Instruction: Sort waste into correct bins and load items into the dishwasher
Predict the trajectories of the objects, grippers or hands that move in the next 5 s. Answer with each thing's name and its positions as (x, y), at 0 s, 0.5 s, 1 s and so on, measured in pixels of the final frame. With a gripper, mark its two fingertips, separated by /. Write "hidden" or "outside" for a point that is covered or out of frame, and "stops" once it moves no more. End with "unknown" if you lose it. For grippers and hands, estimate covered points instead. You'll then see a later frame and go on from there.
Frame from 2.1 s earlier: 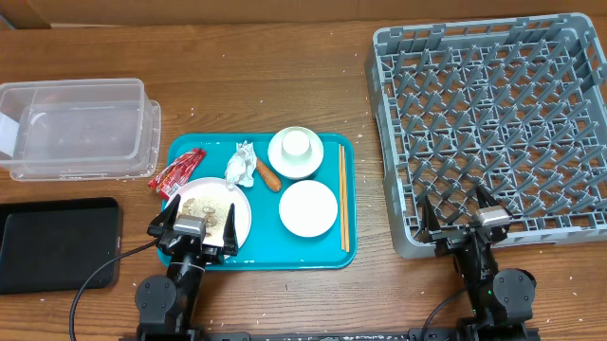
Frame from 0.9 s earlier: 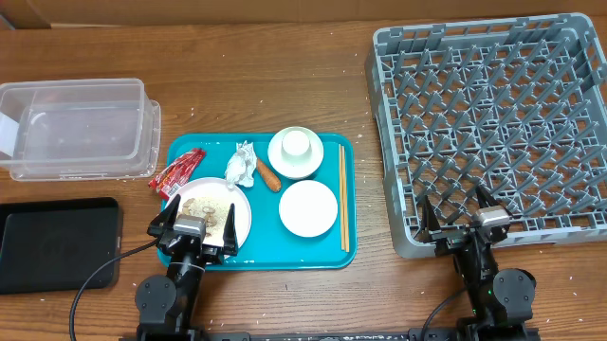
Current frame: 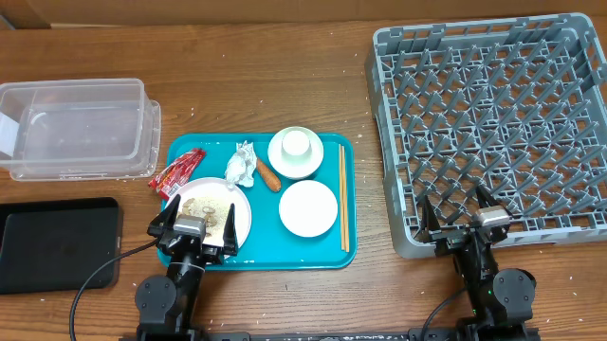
robot's left gripper: (180, 196)/(231, 204) (180, 196)/(231, 204) (180, 193)/(231, 202) (194, 188)/(244, 206) (175, 178)/(229, 186) (198, 150)/(246, 151) (207, 177)/(258, 172) (227, 199)/(258, 193) (228, 208)/(258, 202) (228, 205)/(254, 201) (238, 210)/(264, 207)

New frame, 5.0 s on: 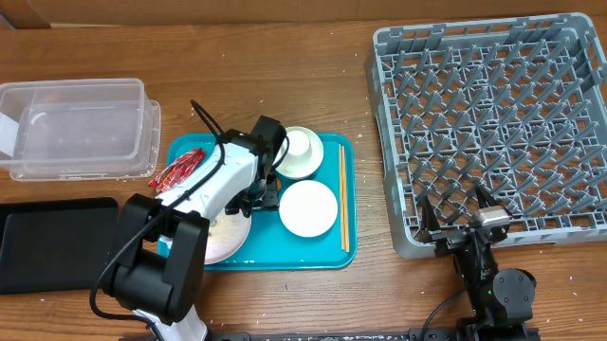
large white plate: (208, 221) (208, 221) (207, 221) (201, 221) (197, 225) (192, 220) (184, 194) (160, 181) (102, 187) (59, 192) (54, 198)
rice and peanut scraps: (204, 219) (204, 219) (203, 219) (198, 221) (194, 225) (189, 220) (177, 193) (162, 178) hidden (66, 210) (62, 215)
robot's left gripper: (238, 210)/(264, 207) (236, 213)/(262, 211) (245, 214)/(251, 213) (242, 221)/(242, 221) (239, 222)/(240, 222) (236, 219)/(236, 219) (232, 189)/(232, 189) (204, 178)/(204, 178) (148, 163)/(148, 163) (98, 162)/(98, 162) (87, 164)/(87, 164)

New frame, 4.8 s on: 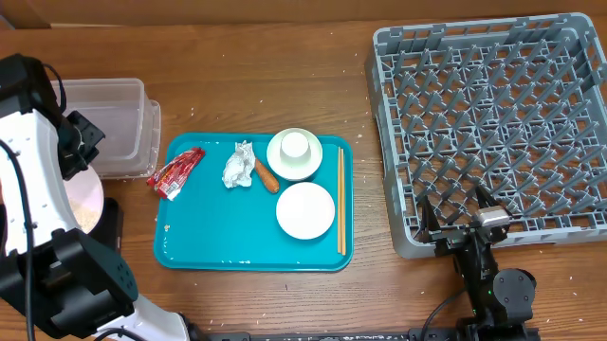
large white plate: (52, 194) (57, 204) (50, 207) (50, 210) (49, 213) (46, 211) (44, 208) (50, 208) (56, 208) (54, 216) (124, 197)
rice and peanut scraps: (60, 210) (65, 223) (64, 230) (66, 238) (68, 246) stops
robot's left gripper: (88, 161)/(88, 161) (88, 171)/(88, 171) (75, 173)/(76, 172) (67, 178)/(67, 178) (55, 181)/(55, 181) (44, 183)/(44, 183) (35, 186)/(35, 186) (33, 187)/(33, 187) (47, 188)/(47, 188) (56, 188)/(56, 188) (162, 171)/(162, 171)

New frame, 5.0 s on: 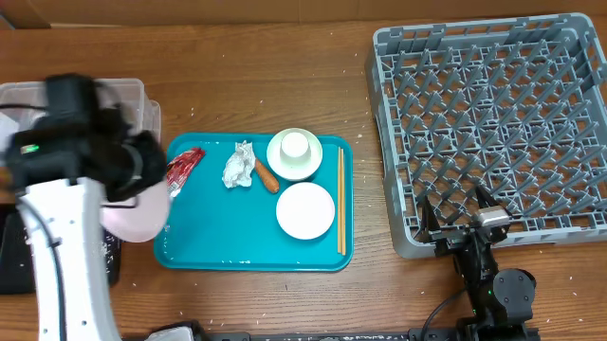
large white plate: (124, 197) (183, 201) (210, 209) (214, 220) stops
robot's left gripper: (162, 171)/(162, 171) (234, 189)/(235, 189) (257, 209)/(257, 209) (249, 213)/(258, 212) (230, 211)/(258, 210) (217, 166)/(265, 168) (224, 153)/(264, 163) (225, 165)/(264, 178) (216, 162)/(252, 171) (229, 170)/(259, 178) (232, 174)/(254, 180)

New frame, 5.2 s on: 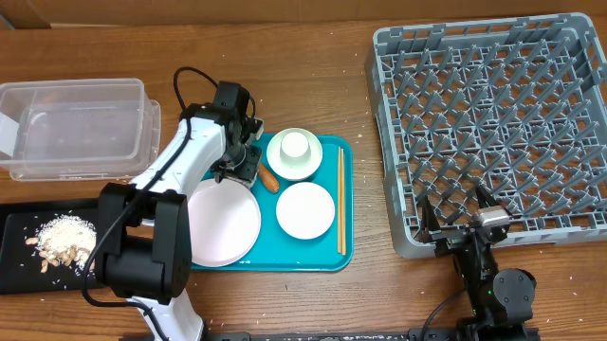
crumpled white napkin: (239, 166) (210, 142) (181, 118) (136, 106) hidden hidden (113, 129) stops
robot's left gripper: (236, 170)/(250, 173) (241, 153)/(241, 153) (208, 109)/(208, 109) (104, 96)/(104, 96) (76, 120)/(117, 91) (154, 130)/(190, 111) (142, 176)/(188, 154) (155, 157)/(199, 143) (167, 147)/(209, 149) (171, 147)/(211, 155) (179, 150)/(205, 156)

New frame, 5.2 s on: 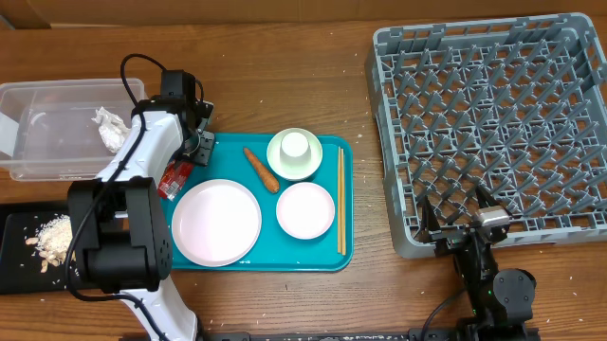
red snack wrapper: (175, 172) (176, 173) (178, 175) (180, 178) (131, 144) (82, 111) (97, 149) stops
robot's left gripper: (181, 151)/(202, 157) (178, 152)/(198, 157) (183, 157)/(197, 161) (191, 160)/(191, 160) (175, 90)/(175, 90) (53, 90)/(54, 89) (48, 118)/(74, 92) (147, 98)/(173, 81) (223, 143)/(247, 131) (233, 156)/(252, 143) (250, 147)/(250, 146)

